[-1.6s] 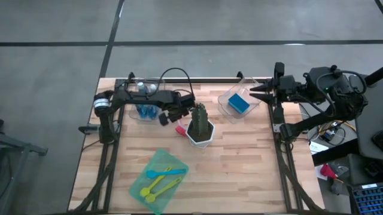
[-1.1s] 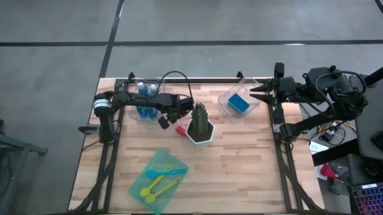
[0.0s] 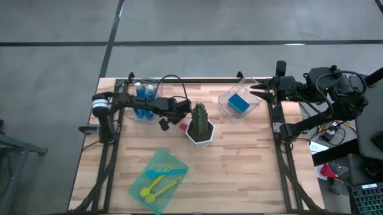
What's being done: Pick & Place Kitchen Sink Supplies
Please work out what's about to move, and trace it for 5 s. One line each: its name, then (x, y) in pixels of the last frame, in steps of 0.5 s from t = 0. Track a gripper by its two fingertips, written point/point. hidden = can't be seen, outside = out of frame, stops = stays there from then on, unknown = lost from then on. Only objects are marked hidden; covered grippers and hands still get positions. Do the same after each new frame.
red dish brush: (177, 113) (180, 99) (184, 82) (189, 63) (195, 61) (198, 82) (201, 103) (208, 113) (218, 115) (223, 113) (218, 106)
robot's left gripper: (180, 118)/(181, 117) (183, 106)/(184, 105) (189, 87)/(189, 86) (190, 65)/(191, 64) (201, 66)/(201, 65) (203, 89)/(203, 88) (203, 112)/(202, 111) (201, 115)/(200, 113) (194, 100)/(189, 97) (176, 75)/(169, 82) (176, 78)/(169, 88)
robot's right gripper: (249, 92)/(250, 89) (249, 92)/(249, 88) (249, 88)/(249, 84) (246, 83)/(247, 79) (236, 95)/(236, 91) (216, 88)/(218, 77) (200, 90)/(203, 80) (202, 94)/(202, 91) (205, 98)/(206, 95) (215, 93)/(217, 90) (200, 117)/(200, 115)

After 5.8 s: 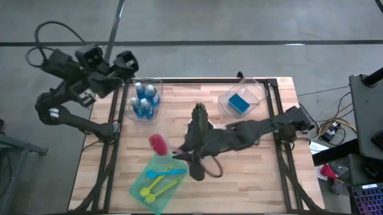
red dish brush: (172, 152) (166, 171) (162, 183) (162, 183) (159, 185) (162, 182) stops
robot's left gripper: (135, 71)/(124, 79) (119, 69)/(105, 76) (124, 72)/(110, 78) (126, 74)/(113, 80) (128, 74)/(115, 80) (128, 76)/(116, 82) (127, 76)/(114, 82) (135, 77)/(125, 82) (140, 78)/(140, 78) (149, 89)/(149, 89) (135, 93)/(135, 93)
robot's right gripper: (174, 156)/(174, 153) (169, 170)/(168, 167) (171, 176)/(170, 174) (172, 178)/(171, 175) (166, 177)/(165, 174) (170, 176)/(170, 174) (171, 178)/(170, 171) (167, 172)/(166, 166) (168, 156)/(168, 156) (194, 123)/(194, 123) (206, 118)/(206, 118)

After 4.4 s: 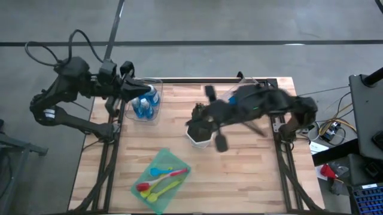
robot's left gripper: (150, 89)/(150, 89) (138, 92)/(138, 92) (130, 97)/(130, 97) (147, 111)/(147, 111) (142, 114)/(142, 114) (148, 117)/(148, 117) (150, 119)/(150, 119) (152, 122)/(152, 122) stops
robot's right gripper: (186, 126)/(186, 126) (206, 118)/(206, 118) (220, 114)/(220, 114) (230, 115)/(230, 115) (242, 120)/(242, 120) (246, 125)/(246, 125) (242, 131)/(242, 131) stops

